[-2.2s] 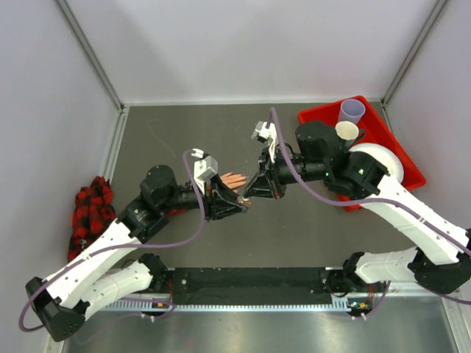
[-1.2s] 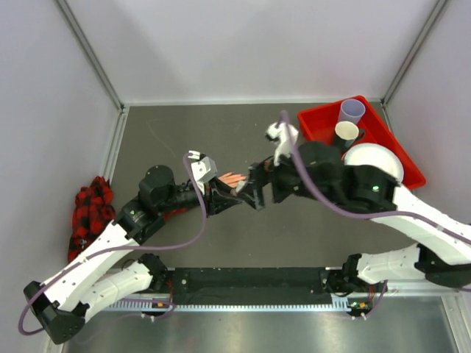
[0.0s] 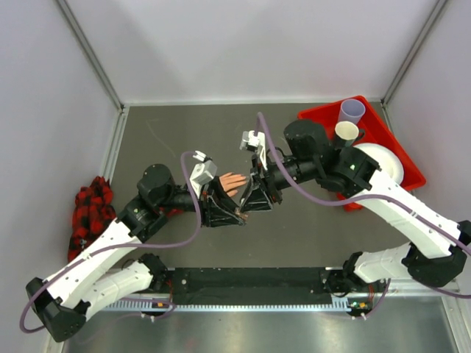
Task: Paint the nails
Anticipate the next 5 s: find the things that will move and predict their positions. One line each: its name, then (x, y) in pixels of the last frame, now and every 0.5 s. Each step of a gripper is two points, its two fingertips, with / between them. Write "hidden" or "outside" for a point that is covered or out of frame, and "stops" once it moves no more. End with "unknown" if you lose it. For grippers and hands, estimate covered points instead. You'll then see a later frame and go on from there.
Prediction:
nail polish bottle with white cap: (242, 213) (241, 200) hidden hidden (237, 215) (236, 216) (234, 208) (231, 190) hidden (240, 211) (240, 217)
robot's left gripper: (246, 215)/(245, 221) (243, 200)/(245, 205) (238, 190)/(242, 194) (241, 204)/(243, 209) (242, 220)/(240, 226) (241, 222)/(240, 228) (239, 211)/(240, 217) (233, 187)/(237, 192) (237, 202)/(240, 207) (244, 218)/(243, 224) (244, 222)/(243, 228)
robot's right gripper: (240, 210)/(240, 203) (238, 196)/(239, 195) (237, 183)/(239, 183) (242, 195)/(253, 185) (241, 217)/(243, 206) (236, 218)/(237, 209) (233, 206)/(233, 205) (231, 182)/(233, 181) (224, 194)/(241, 185) (243, 215)/(245, 205) (240, 218)/(240, 212)

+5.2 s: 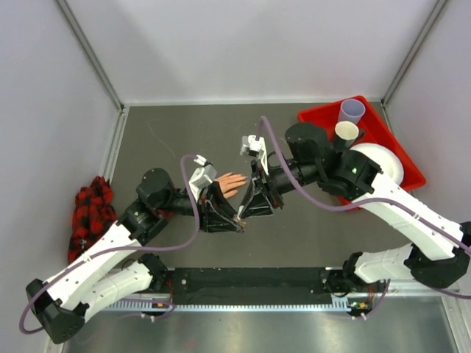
nail polish bottle with white cap: (240, 218) (236, 197) hidden (240, 213) (239, 217) (236, 204) hidden hidden (234, 211) (231, 201) (229, 186)
robot's left gripper: (245, 222)/(243, 228) (242, 202)/(243, 207) (236, 188)/(240, 192) (242, 210)/(242, 216) (243, 221)/(242, 226) (242, 213)/(242, 218) (236, 186)/(239, 190) (238, 202)/(239, 208) (240, 218)/(239, 224) (240, 219)/(239, 225) (232, 188)/(235, 192)
robot's right gripper: (240, 216)/(240, 210) (237, 196)/(238, 195) (237, 179)/(238, 179) (236, 197)/(245, 187) (238, 214)/(239, 209) (237, 204)/(237, 204) (234, 177)/(234, 176) (230, 193)/(238, 185) (236, 214)/(237, 207) (233, 213)/(234, 211) (229, 186)/(230, 186)

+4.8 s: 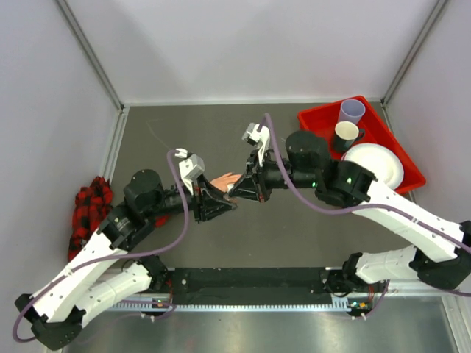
nail polish bottle with white cap: (230, 194) (227, 172) (229, 192) (233, 210) (234, 212) (232, 189) (235, 201) (236, 213) (236, 215) (235, 200) (234, 188)
robot's left gripper: (234, 197)/(236, 203) (231, 176)/(235, 181) (240, 210)/(240, 216) (240, 221)/(239, 227) (241, 222)/(239, 228) (236, 184)/(239, 188) (240, 204)/(241, 210) (241, 219)/(241, 225) (241, 222)/(240, 228) (241, 217)/(241, 223) (235, 188)/(239, 192)
robot's right gripper: (229, 194)/(229, 193) (231, 195)/(234, 193) (240, 201)/(248, 188) (235, 220)/(235, 210) (234, 213)/(234, 213) (233, 178)/(234, 177) (231, 199)/(239, 190) (236, 218)/(236, 212) (237, 218)/(237, 211) (236, 210)/(236, 209) (234, 181)/(235, 181)

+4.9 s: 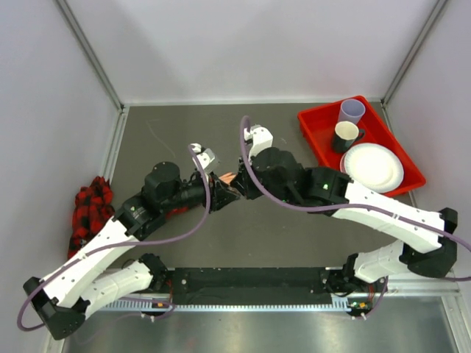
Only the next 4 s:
nail polish bottle with white cap: (234, 188) (232, 189) (236, 198) (238, 202) (262, 185) hidden hidden hidden hidden
robot's left gripper: (236, 189)/(239, 194) (234, 192)/(237, 197) (239, 200)/(241, 205) (240, 204)/(242, 209) (215, 176)/(232, 198) (209, 178)/(227, 198) (209, 181)/(227, 200) stops
robot's right gripper: (234, 183)/(235, 182) (234, 187)/(243, 181) (233, 195)/(238, 190) (236, 197)/(237, 195) (263, 177)/(265, 175) (301, 176)/(303, 176) (300, 177)/(302, 178) (297, 182)/(300, 183) (294, 182)/(303, 184)

